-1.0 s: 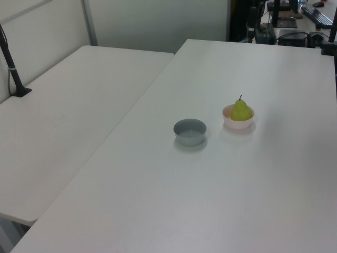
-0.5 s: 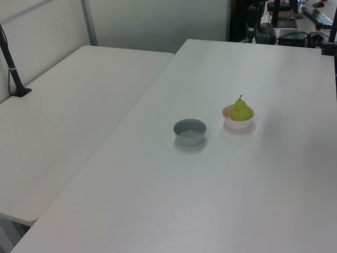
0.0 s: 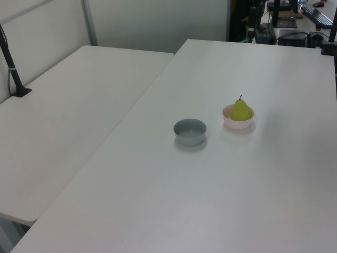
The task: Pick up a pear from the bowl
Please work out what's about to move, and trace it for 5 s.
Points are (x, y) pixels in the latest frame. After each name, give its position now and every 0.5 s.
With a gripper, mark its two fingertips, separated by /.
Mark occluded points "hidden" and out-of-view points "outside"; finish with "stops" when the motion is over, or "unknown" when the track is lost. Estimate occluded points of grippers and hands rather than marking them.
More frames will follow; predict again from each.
green pear: (241, 112) (241, 112) (241, 112) (241, 112) (241, 112) (241, 112) (241, 112) (241, 112) (239, 107) (238, 85) (252, 66)
gripper: (256, 29)/(251, 38) (256, 29)/(251, 38) (254, 37)/(256, 46) (252, 60)/(255, 70) (241, 82)/(245, 93) (238, 99)/(242, 111) (239, 105)/(242, 116) (239, 107)/(242, 115) (237, 103)/(240, 111) (236, 80)/(238, 88) (251, 61)/(250, 68)

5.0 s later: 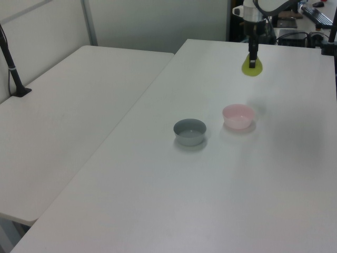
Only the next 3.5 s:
green pear: (252, 65) (256, 72) (255, 81) stops
gripper: (251, 61)/(251, 68) (256, 66)/(256, 73) (255, 76)/(255, 83) (254, 73)/(253, 83) (252, 55)/(249, 65) (262, 25)/(257, 35) (258, 27)/(253, 36) (252, 34)/(248, 44)

